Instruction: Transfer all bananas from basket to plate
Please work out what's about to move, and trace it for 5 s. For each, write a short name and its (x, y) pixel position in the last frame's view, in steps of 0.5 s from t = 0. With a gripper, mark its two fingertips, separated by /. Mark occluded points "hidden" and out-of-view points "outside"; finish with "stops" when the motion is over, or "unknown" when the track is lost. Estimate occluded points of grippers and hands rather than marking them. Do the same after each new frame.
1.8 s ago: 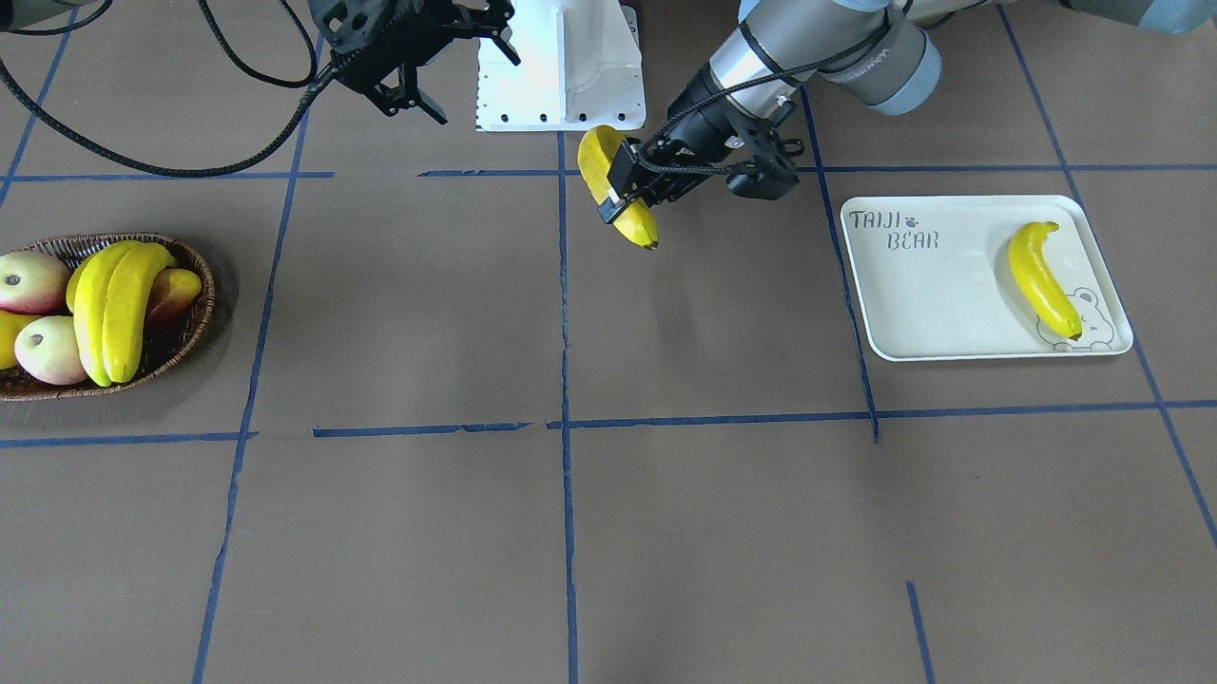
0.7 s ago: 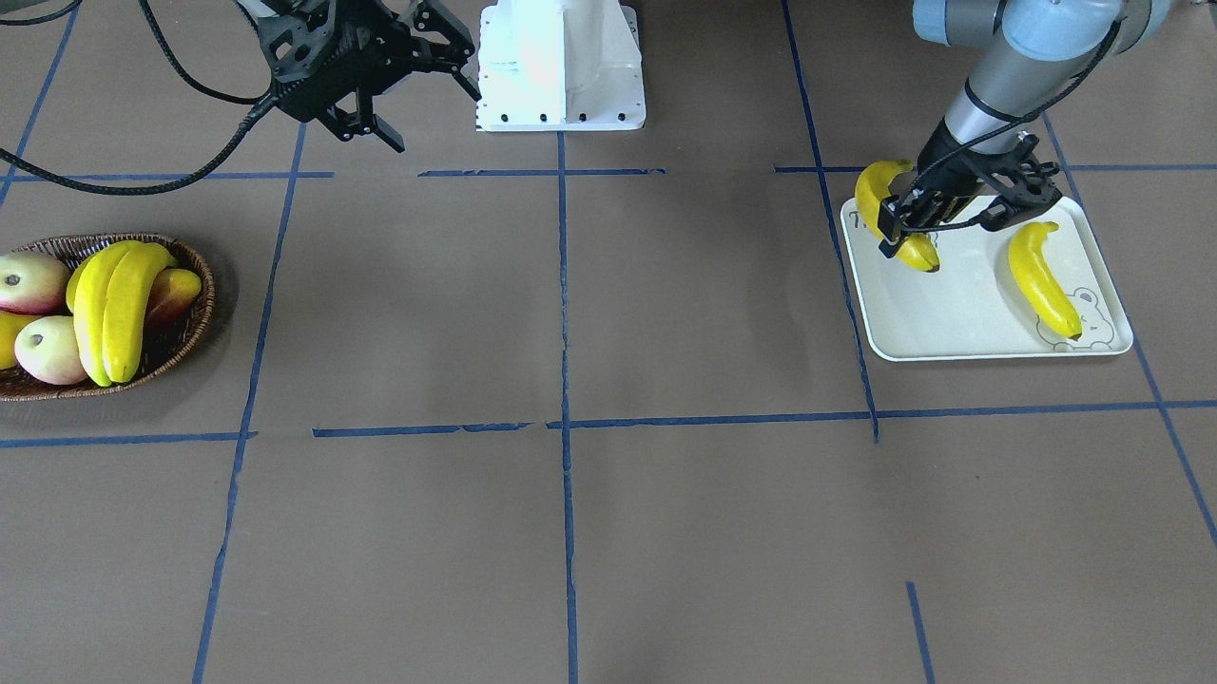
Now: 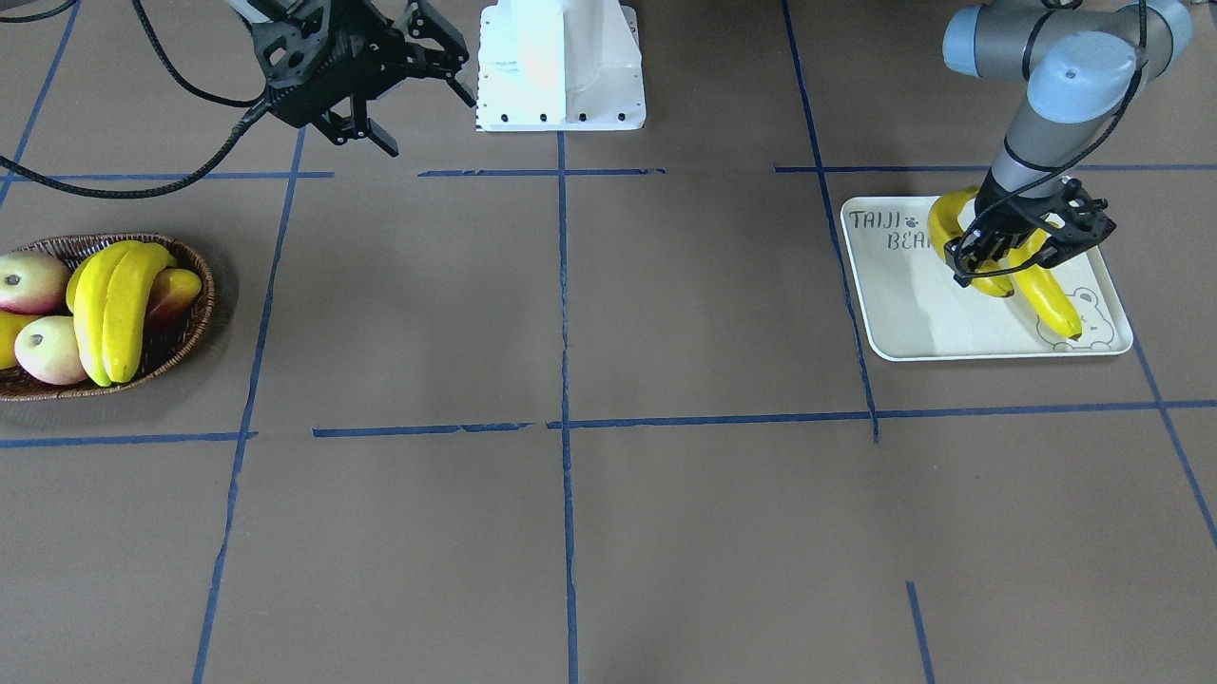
darker yellow banana: (964, 243) (976, 255) (989, 266) (1001, 278) stops
robot's left gripper: (979, 273)/(960, 282) (1003, 288)/(984, 299) (1016, 295)/(996, 306) (1030, 292)/(996, 312) (1039, 278)/(986, 308) (1017, 250)/(963, 278) (987, 238)/(932, 264) (978, 239)/(923, 264) stops
robot's right gripper: (469, 102)/(400, 149) (470, 101)/(401, 148) (471, 100)/(402, 147) (473, 98)/(403, 145) (459, 105)/(389, 150) (345, 149)/(273, 179) (233, 201)/(161, 207) (234, 235)/(155, 227) (231, 247)/(149, 232) (209, 267)/(126, 253) (198, 273)/(116, 260)

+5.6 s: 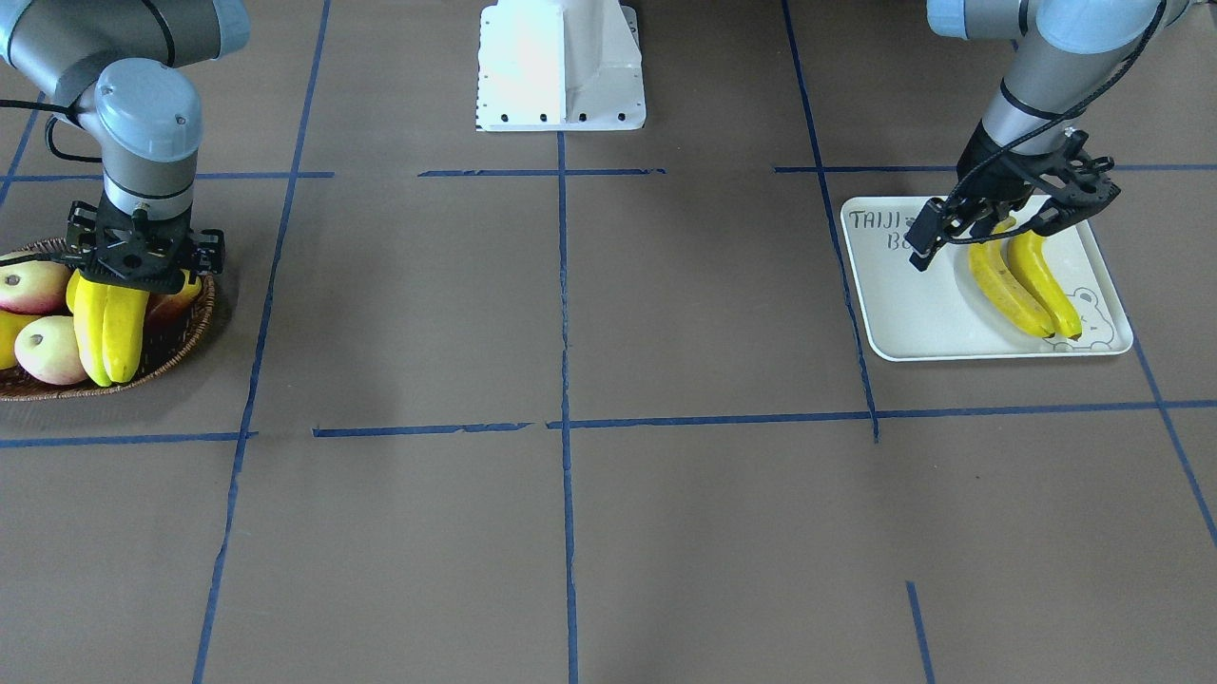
yellow banana: (127, 308) (127, 308) (127, 308) (121, 306) (113, 303) (136, 293) (277, 258) (378, 230) (441, 207) (503, 184) (542, 168)
robot's left gripper: (973, 241)/(919, 266) (974, 242)/(919, 266) (974, 242)/(919, 266) (974, 242)/(919, 267) (974, 242)/(919, 267) (974, 241)/(919, 266) (959, 244)/(903, 267) (874, 236)/(814, 248) (754, 202)/(704, 202) (645, 182)/(602, 176) (592, 171)/(547, 162)
robot's right gripper: (191, 276)/(109, 263) (181, 280)/(102, 266) (174, 282)/(103, 269) (158, 283)/(114, 274) (147, 282)/(109, 275) (156, 261)/(117, 253) (286, 220)/(248, 219) (448, 170)/(415, 180) (521, 137)/(491, 152) (539, 131)/(509, 148) (544, 128)/(514, 146)

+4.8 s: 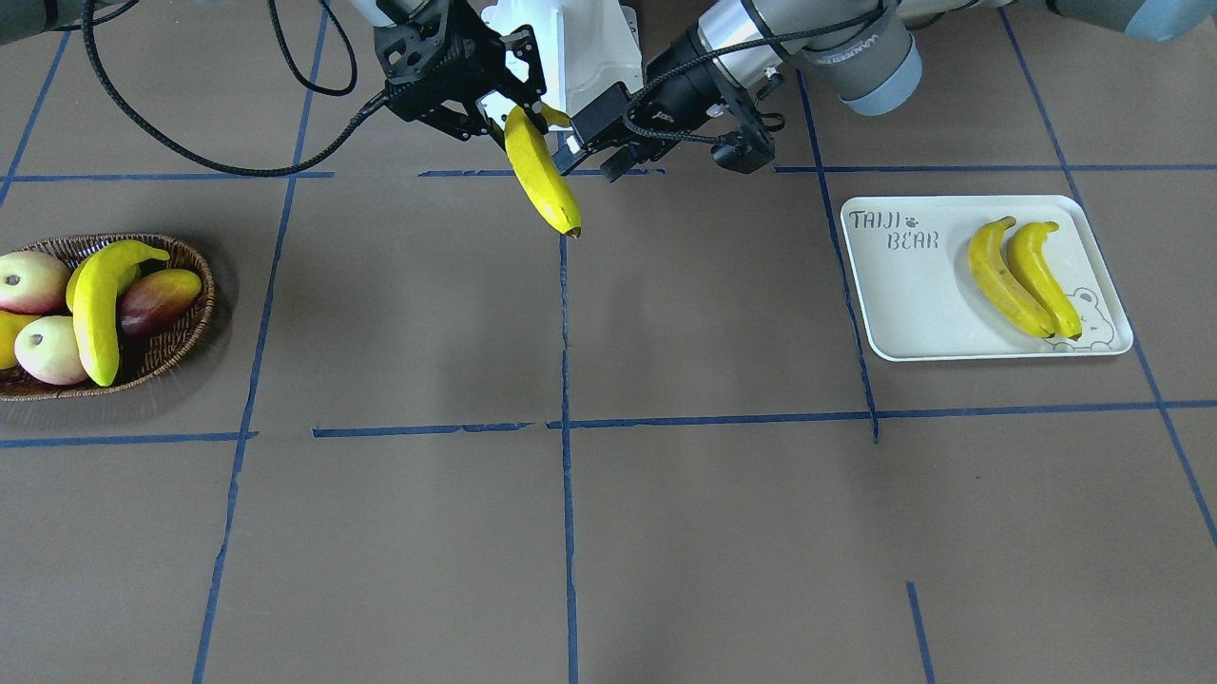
yellow banana: (540, 171) (545, 164) (547, 159) (547, 158) (546, 156) (651, 182) (787, 215) (876, 239) (920, 253) (963, 268) (961, 288)
robot's left gripper: (603, 175)/(559, 167) (584, 170)/(539, 160) (568, 188)/(522, 180) (552, 196)/(529, 193) (550, 197)/(532, 195) (592, 214)/(575, 214) (777, 262)/(763, 265) (917, 270)/(903, 275) (955, 288)/(941, 294) (975, 302)/(961, 310) (987, 298)/(955, 317)
robot's right gripper: (543, 129)/(513, 147) (546, 124)/(517, 142) (549, 119)/(520, 137) (549, 118)/(520, 136) (560, 102)/(505, 135) (549, 86)/(482, 127) (527, 99)/(459, 138) (518, 113)/(450, 149) (516, 116)/(447, 152) (511, 110)/(442, 146) (461, 120)/(393, 151)

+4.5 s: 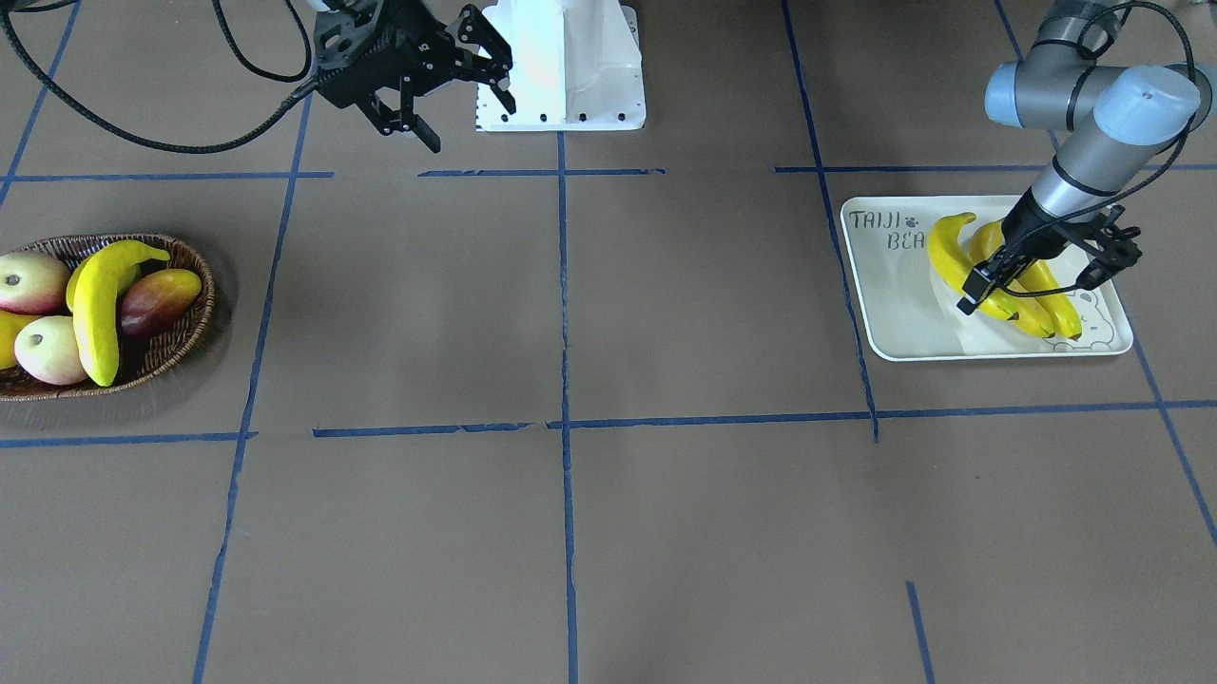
bright yellow banana: (99, 304) (99, 304) (99, 304) (99, 304) (99, 304) (99, 304) (99, 298) (100, 292) (101, 286) (189, 268) (285, 245)
robot's left gripper: (975, 302)/(961, 310) (988, 298)/(954, 316) (979, 283)/(940, 303) (943, 266)/(903, 286) (917, 265)/(877, 285) (915, 265)/(875, 285) (915, 264)/(875, 284) (914, 263)/(874, 283) (913, 262)/(873, 281) (876, 262)/(834, 278) (749, 238)/(703, 247)
robot's right gripper: (510, 110)/(442, 146) (459, 121)/(390, 152) (347, 176)/(277, 189) (234, 247)/(162, 238) (169, 273)/(99, 253) (145, 292)/(77, 267) (138, 292)/(79, 270) (128, 286)/(88, 272) (132, 262)/(97, 253) (200, 237)/(162, 238) (367, 181)/(332, 193)

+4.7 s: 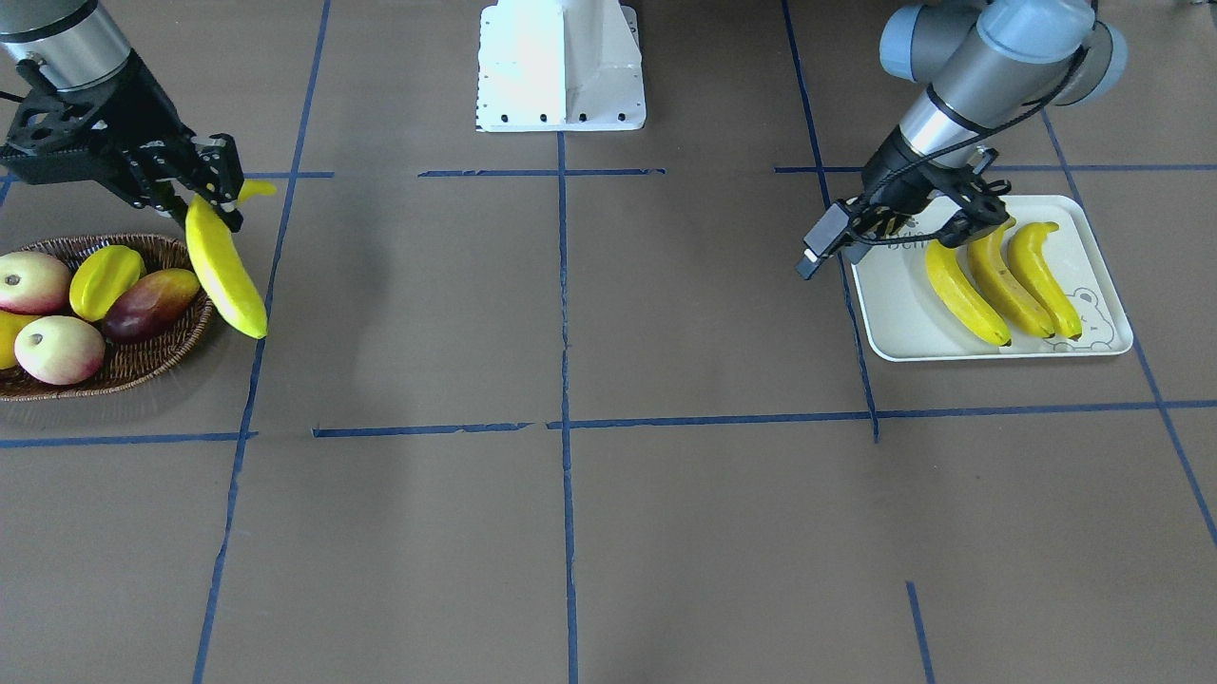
bright yellow banana: (222, 262) (313, 237) (403, 212) (493, 187) (504, 183) (506, 181) (506, 179) (506, 176) (509, 174) (539, 189) (628, 211)
robot's left gripper: (842, 260)/(799, 273) (712, 223)/(666, 231) (641, 185)/(595, 193) (598, 162)/(556, 174) (559, 159)/(516, 170) (537, 176)/(494, 188) (532, 187)/(490, 202) (515, 197)/(497, 203) (515, 193)/(498, 198) (538, 205)/(520, 210) (649, 240)/(633, 248)
robot's right gripper: (246, 224)/(208, 228) (411, 164)/(377, 179) (483, 155)/(450, 171) (494, 157)/(461, 174) (499, 156)/(466, 173) (500, 154)/(467, 172) (500, 153)/(467, 170) (500, 152)/(467, 169) (512, 128)/(443, 165) (496, 97)/(426, 140) (429, 117)/(354, 151)

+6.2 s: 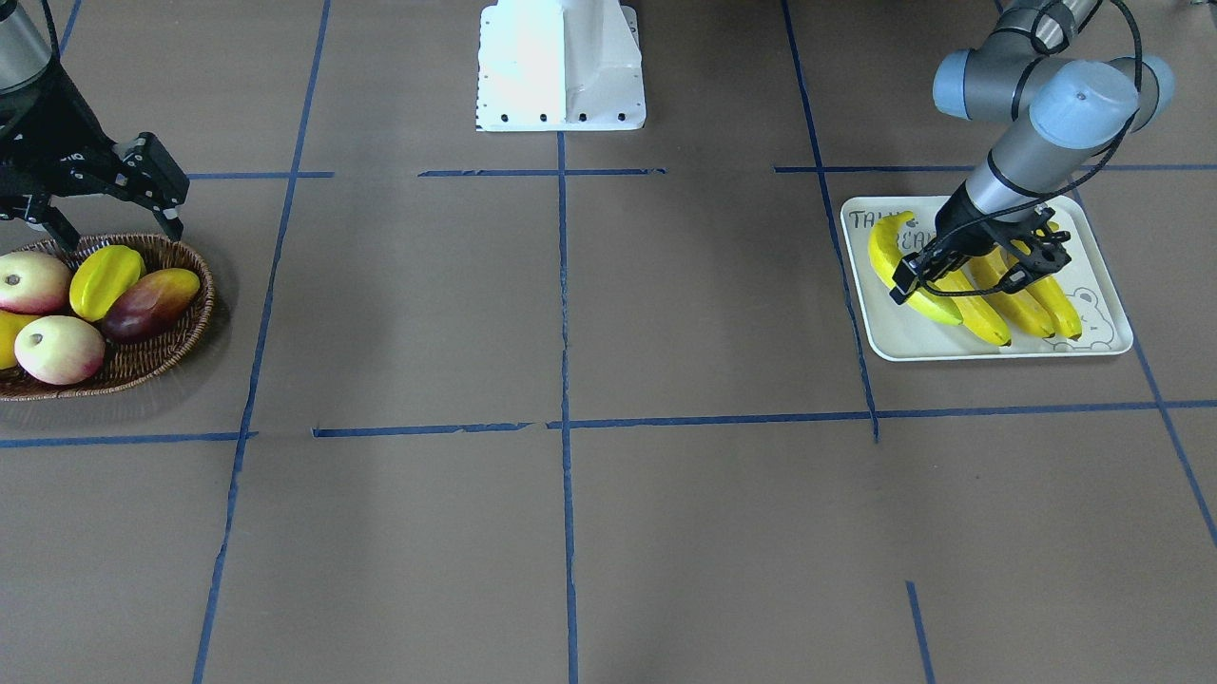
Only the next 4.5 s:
robot's left gripper: (912, 291)/(894, 299) (934, 299)/(911, 310) (955, 288)/(910, 309) (1069, 284)/(1017, 297) outside/(1168, 267) outside outside outside outside outside
robot's right gripper: (177, 236)/(82, 246) (166, 238)/(71, 248) (108, 253)/(8, 261) outside outside outside outside outside stops

